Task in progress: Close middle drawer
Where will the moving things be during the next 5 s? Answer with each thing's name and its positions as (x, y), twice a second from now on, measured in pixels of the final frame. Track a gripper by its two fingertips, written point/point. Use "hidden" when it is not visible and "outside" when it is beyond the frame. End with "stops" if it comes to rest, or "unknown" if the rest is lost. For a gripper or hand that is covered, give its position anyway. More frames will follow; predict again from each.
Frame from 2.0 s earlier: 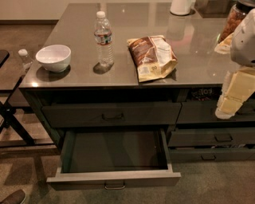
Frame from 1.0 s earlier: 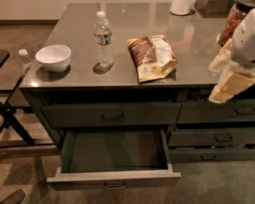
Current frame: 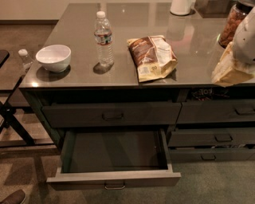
robot gripper: (214, 77)/(216, 82) (218, 109)/(220, 114) (220, 120)/(221, 124) (213, 138)/(214, 143) (206, 158)/(207, 162) (203, 162)/(204, 166) (194, 174)/(196, 178) (188, 182)/(189, 186) (181, 187)/(182, 191) (176, 189)/(177, 194) (174, 190)/(175, 194)

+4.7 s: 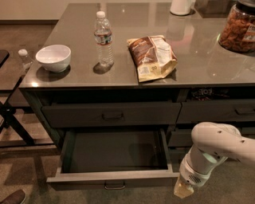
dark gray drawer with metal handle: (114, 159) (114, 159) (114, 159) (114, 159) (114, 159) (114, 159) (114, 157) (114, 154) (114, 154) (114, 151) (114, 148)
robot gripper: (176, 189)/(177, 194) (173, 190)/(174, 194) (167, 188)/(168, 192) (162, 188)/(163, 192) (161, 191)/(162, 195) (160, 189)/(160, 192) (157, 183)/(158, 186) (156, 179)/(157, 183) (157, 180)/(157, 183) (158, 172)/(156, 190) (159, 163)/(155, 198)

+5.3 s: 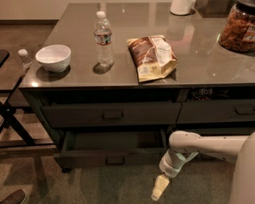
dark gray drawer with metal handle: (114, 146) (114, 146) (114, 145) (114, 145) (114, 145) (114, 145) (114, 145) (114, 145) (114, 145) (114, 144) (114, 138)
robot gripper: (159, 163)/(155, 198) (158, 171)/(155, 193) (157, 179)/(156, 185) (156, 179)/(157, 183) (153, 174)/(153, 177) (150, 167)/(151, 170) (148, 161)/(149, 165) (148, 159)/(149, 163) (148, 159)/(149, 162) (149, 155)/(148, 166) (151, 143)/(145, 176)

